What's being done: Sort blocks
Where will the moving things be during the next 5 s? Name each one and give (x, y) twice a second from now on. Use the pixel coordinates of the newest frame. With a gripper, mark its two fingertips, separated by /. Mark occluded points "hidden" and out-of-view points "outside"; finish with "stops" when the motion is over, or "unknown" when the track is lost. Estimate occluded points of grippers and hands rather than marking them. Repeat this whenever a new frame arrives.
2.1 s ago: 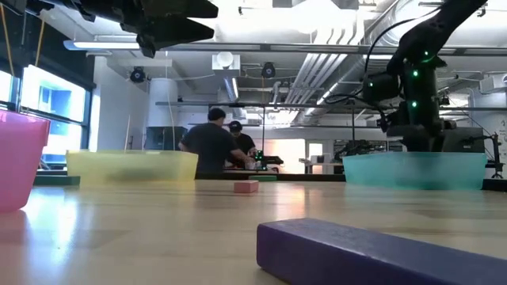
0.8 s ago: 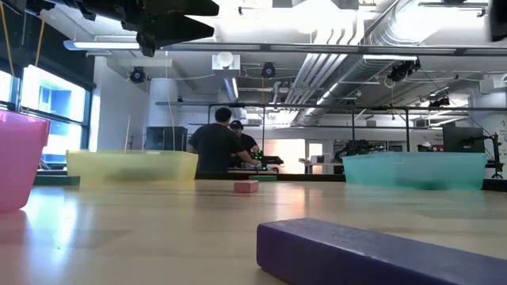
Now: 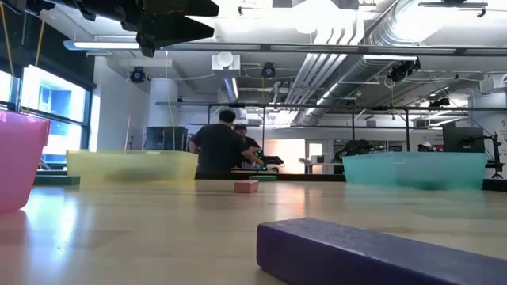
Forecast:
robot's left gripper: (214, 31)/(218, 13) (214, 31)/(218, 13) (243, 22)/outside outside outside outside outside outside outside outside outside
robot's right gripper: outside outside (454, 70)/(452, 79) outside outside outside outside outside outside outside outside

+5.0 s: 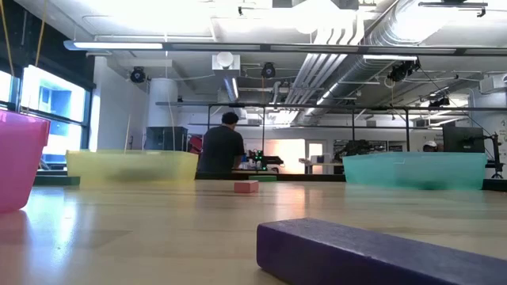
purple block: (388, 257) (388, 257) (388, 257) (388, 257) (388, 257) (335, 226) (308, 208) (302, 206) (307, 205) (304, 204) (328, 117)
robot's left gripper: outside outside outside outside (49, 37)/(12, 1) (101, 10)/outside (106, 13)/outside (106, 12)/outside (106, 14)/outside (111, 12)/outside (186, 12)/outside
robot's right gripper: outside outside outside outside outside/(391, 44) (320, 209)/(312, 191) (291, 144)/(306, 146) (292, 181)/(295, 168) (317, 170)/(281, 166) (299, 236)/(286, 231) (290, 34)/(286, 46)

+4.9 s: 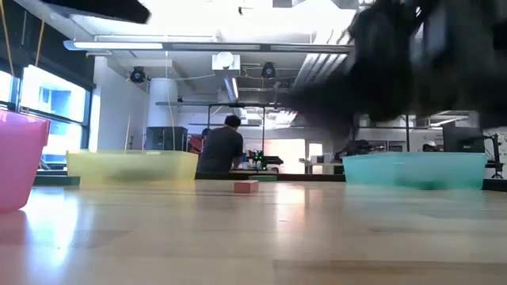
purple block: (328, 117) hidden hidden hidden hidden hidden (202, 77) (154, 117) hidden hidden hidden
robot's left gripper: (151, 14)/outside outside outside outside outside (305, 21)/(312, 11) (191, 83)/(194, 85) (141, 120)/(144, 121) (127, 159)/(130, 161) (128, 160)/(133, 165) (141, 122)/(150, 126)
robot's right gripper: (279, 119)/(276, 125) outside outside outside outside outside outside outside outside outside outside

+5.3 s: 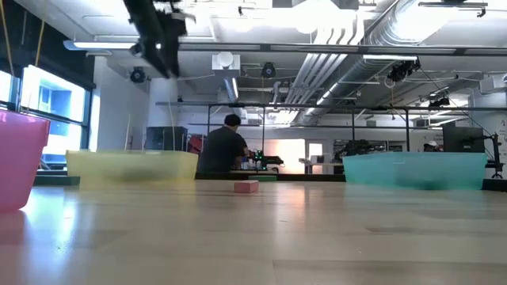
dark green block: (55, 180) (55, 180) (55, 180) (55, 180) (55, 180) (55, 180) (57, 181) (63, 182) (112, 152) (221, 78) (252, 10)
robot's left gripper: (166, 81)/(175, 81) (191, 47)/(188, 37) (129, 110)/(124, 109) (79, 138)/(79, 137) (58, 153)/(61, 157) (51, 165)/(36, 175) (49, 178)/(30, 185) (53, 184)/(46, 185) (99, 177)/(93, 179) (217, 96)/(215, 95) (260, 9)/(258, 4)

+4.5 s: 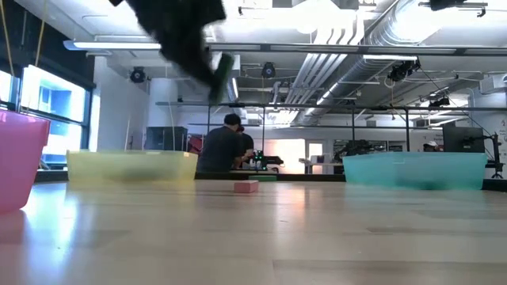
dark green block: (221, 78) (252, 10) (258, 3) (268, 5) (309, 5) (354, 28) (414, 143) hidden hidden hidden hidden
robot's left gripper: (217, 96)/(215, 95) (260, 9)/(258, 4) outside (264, 4)/outside (264, 8)/outside (251, 47)/(255, 28) (260, 28)/(265, 6) (258, 33)/(265, 11) (262, 101)/(275, 89) (246, 125)/(262, 127) (251, 158)/(266, 162)
robot's right gripper: outside outside outside outside outside (338, 18)/(340, 24) (395, 139)/(400, 139) (415, 169)/(422, 167) (404, 154)/(416, 151) (366, 76)/(375, 81) outside/(378, 12)

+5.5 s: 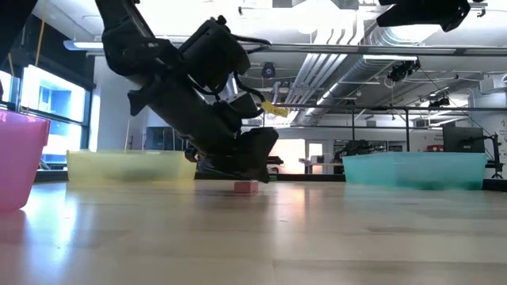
red block: (246, 187) (241, 187) (244, 187) (248, 187) (253, 176) (253, 128) hidden hidden hidden hidden hidden
robot's left gripper: (253, 175)/(267, 178) (242, 184)/(258, 189) (256, 174)/(265, 176) (248, 168)/(264, 173) (250, 191)/(259, 195) (266, 103)/(270, 104) outside outside outside outside outside
robot's right gripper: (380, 3)/(378, 23) outside/(377, 20) outside/(378, 20) outside/(378, 20) outside/(378, 20) outside/(387, 10) outside/(372, 17) outside/(361, 6) (334, 9)/(335, 28) (292, 64)/(297, 73) (267, 122)/(276, 126)

